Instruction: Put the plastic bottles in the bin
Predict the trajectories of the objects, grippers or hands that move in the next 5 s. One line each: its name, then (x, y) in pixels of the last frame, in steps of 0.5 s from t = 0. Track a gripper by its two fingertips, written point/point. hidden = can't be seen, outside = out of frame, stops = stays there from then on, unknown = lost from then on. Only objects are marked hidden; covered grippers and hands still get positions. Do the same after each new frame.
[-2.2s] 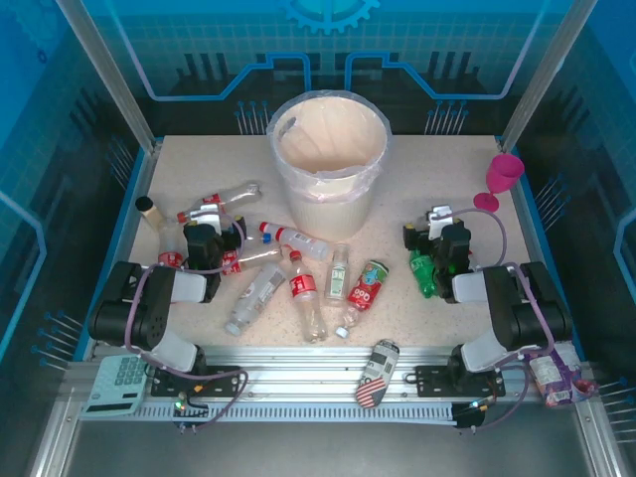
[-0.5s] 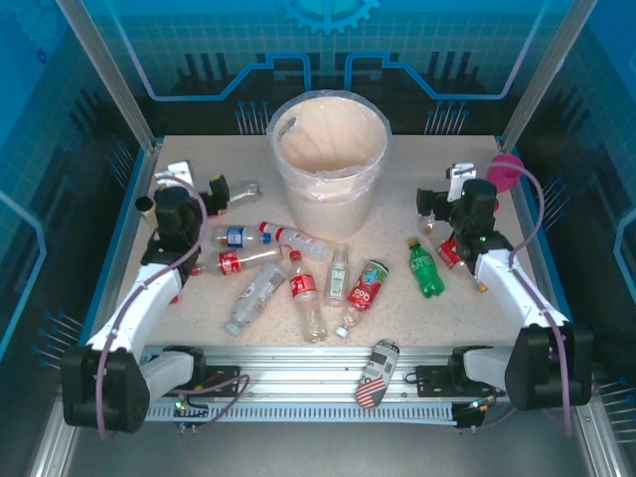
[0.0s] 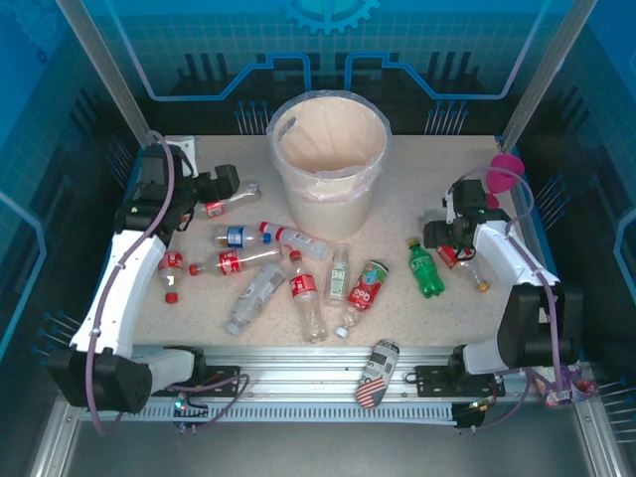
cola bottle with yellow cap: (450, 251) (448, 251) (449, 242) (454, 203) (445, 151) (393, 143) (342, 135) (322, 143) (323, 159) (322, 168) (322, 174)
left gripper: (234, 168)/(237, 188) (243, 170)/(246, 189) (240, 152)/(239, 175) (255, 125)/(231, 163) (272, 136)/(243, 173) (276, 143)/(247, 177) (281, 150)/(252, 182) (283, 153)/(253, 184) stops
right gripper: (424, 232)/(440, 240) (423, 238)/(449, 238) (430, 233)/(454, 230) (437, 194)/(465, 191) (430, 152)/(465, 145) (381, 144)/(412, 137) (331, 137)/(358, 129) (313, 148)/(337, 140) (313, 163)/(340, 155) (313, 158)/(342, 152) (333, 144)/(360, 144)

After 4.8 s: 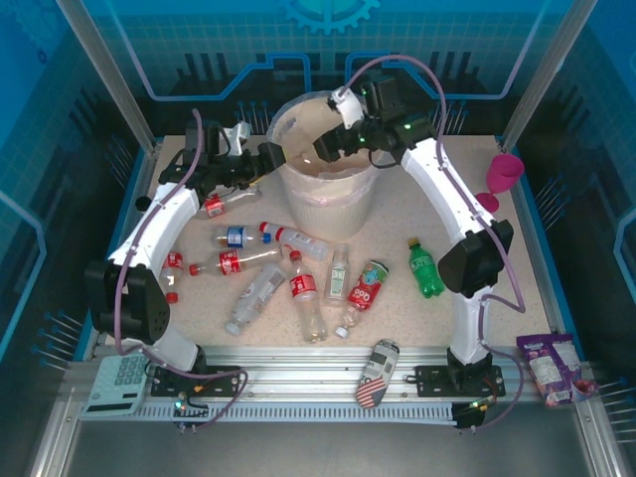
green soda bottle: (424, 269) (424, 269) (424, 269) (423, 269) (422, 269) (416, 221) (408, 165) (379, 136) (341, 132) (334, 156) (334, 173)
left gripper: (284, 154)/(254, 184) (285, 154)/(255, 184) (285, 154)/(255, 184) (286, 154)/(256, 184) (286, 154)/(256, 184) (290, 156)/(260, 183) (295, 157)/(264, 183) (299, 159)/(267, 183) stops
right gripper: (315, 148)/(342, 145) (361, 138)/(387, 141) (403, 240)/(428, 241) (405, 252)/(431, 251) (407, 265)/(433, 262) (400, 219)/(428, 217) (392, 166)/(423, 164) (363, 141)/(394, 138) (325, 138)/(354, 133) (321, 165)/(347, 159) (319, 171)/(349, 168)

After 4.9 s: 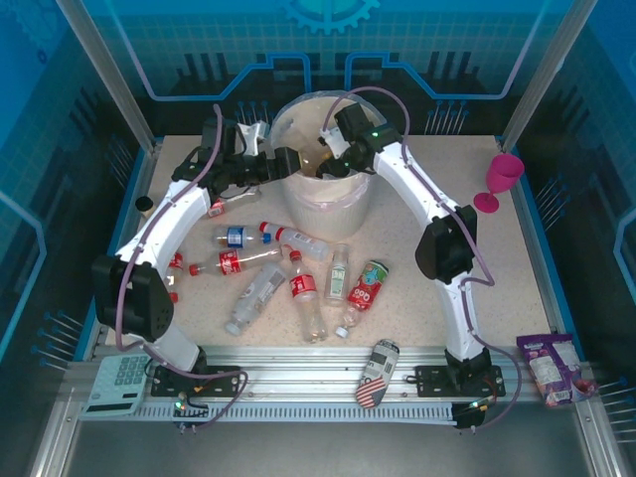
green soda bottle: (334, 171) (335, 180) (336, 186) (336, 186) (336, 186) (335, 186) (334, 188) (333, 189) (333, 190) hidden hidden
left gripper: (301, 159)/(269, 183) (302, 159)/(270, 183) (302, 159)/(270, 183) (302, 159)/(270, 183) (302, 159)/(270, 183) (299, 157)/(270, 180) (293, 153)/(269, 174) (286, 149)/(269, 167) (271, 169)/(260, 185) (242, 224)/(237, 238) (253, 213)/(246, 229)
right gripper: (318, 175)/(348, 172) (324, 154)/(353, 153) (333, 148)/(360, 149) (348, 162)/(370, 167) (364, 175)/(379, 185) (374, 182)/(388, 194) (381, 178)/(395, 191) (388, 175)/(402, 188) (391, 189)/(403, 201) (386, 229)/(396, 237) (373, 251)/(388, 260)

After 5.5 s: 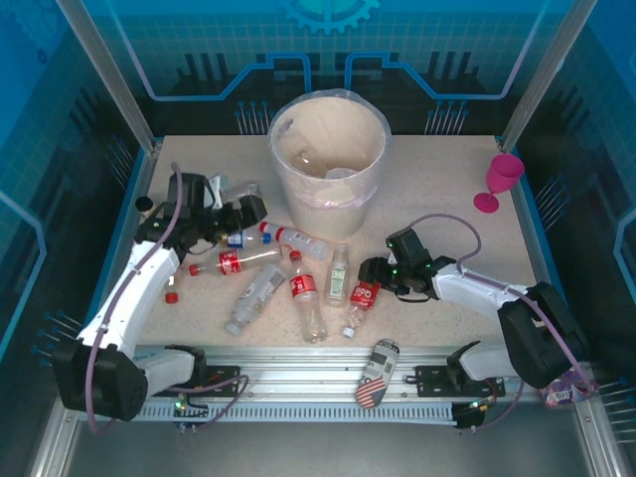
Qoo bottle with red and green label: (364, 296) (380, 274) (412, 223) (424, 126) (354, 107) (324, 149) (320, 168) (321, 172) stops
left gripper: (263, 203)/(255, 219) (276, 158)/(246, 190) (287, 152)/(254, 183) (294, 156)/(258, 184) (297, 157)/(259, 184) stops
right gripper: (360, 274)/(380, 283) (378, 250)/(398, 260) (410, 202)/(433, 211) (424, 119)/(458, 104) (354, 97)/(383, 81) (316, 135)/(338, 131) (308, 155)/(333, 152) (309, 151)/(333, 150) (310, 144)/(334, 144) (312, 136)/(336, 138) (350, 175)/(369, 178)

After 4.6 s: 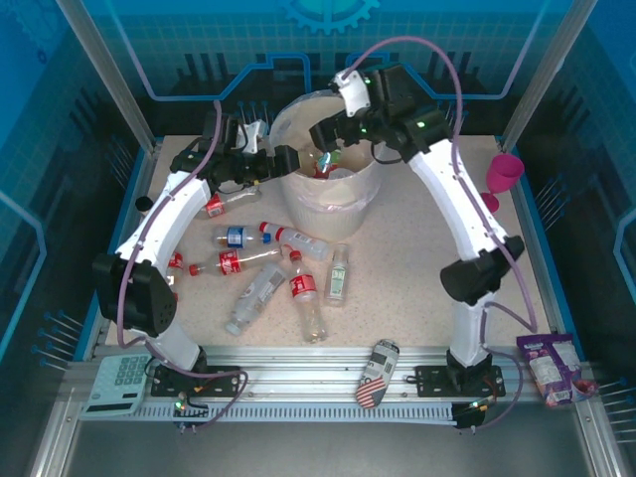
clear bottle with white and green label: (337, 275) (337, 275) (337, 275) (337, 275) (337, 275) (338, 275) (363, 274) (364, 230) (361, 171) (358, 116) (346, 130)
right gripper: (312, 136)/(336, 138) (353, 183)/(372, 186) (361, 259)/(375, 266) (340, 275)/(355, 279) (320, 282)/(346, 282) (323, 281)/(348, 281) (348, 279)/(374, 279) (349, 240)/(376, 239) (346, 188)/(374, 185) (343, 139)/(373, 135) (331, 149)/(360, 144)

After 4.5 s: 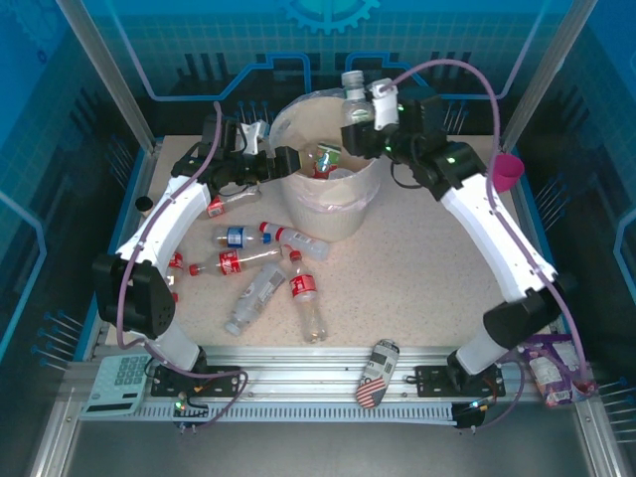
white bin with plastic liner: (330, 164) (329, 164) (328, 164) (327, 164) (327, 164) (329, 164) (361, 168) (365, 169) (369, 169) stops
cola bottle with yellow cap: (322, 176) hidden hidden hidden hidden (322, 176) (354, 178) (358, 178) (362, 179) stops
Qoo bottle with red and green label: (324, 174) hidden hidden hidden hidden (322, 179) (353, 182) (357, 183) (361, 183) stops
clear bottle with white and green label: (358, 116) (345, 131) (332, 145) (323, 158) (326, 170) (328, 179) (359, 182) (363, 183) (367, 183) stops
left gripper: (301, 158)/(262, 183) (301, 159)/(262, 183) (300, 159)/(262, 184) (300, 160)/(261, 184) (300, 160)/(261, 184) (302, 159)/(263, 183) (335, 156)/(303, 176) (311, 173)/(285, 190) (287, 189)/(268, 204) (265, 220)/(251, 232) (265, 274)/(256, 290)
right gripper: (343, 139)/(373, 135) (330, 149)/(359, 145) (317, 159)/(345, 154) (307, 167)/(335, 161) (306, 165)/(336, 161) (332, 150)/(360, 150) (379, 215)/(396, 217) (380, 213)/(398, 215) (382, 210)/(399, 214) (389, 203)/(404, 208) (404, 179)/(419, 188)

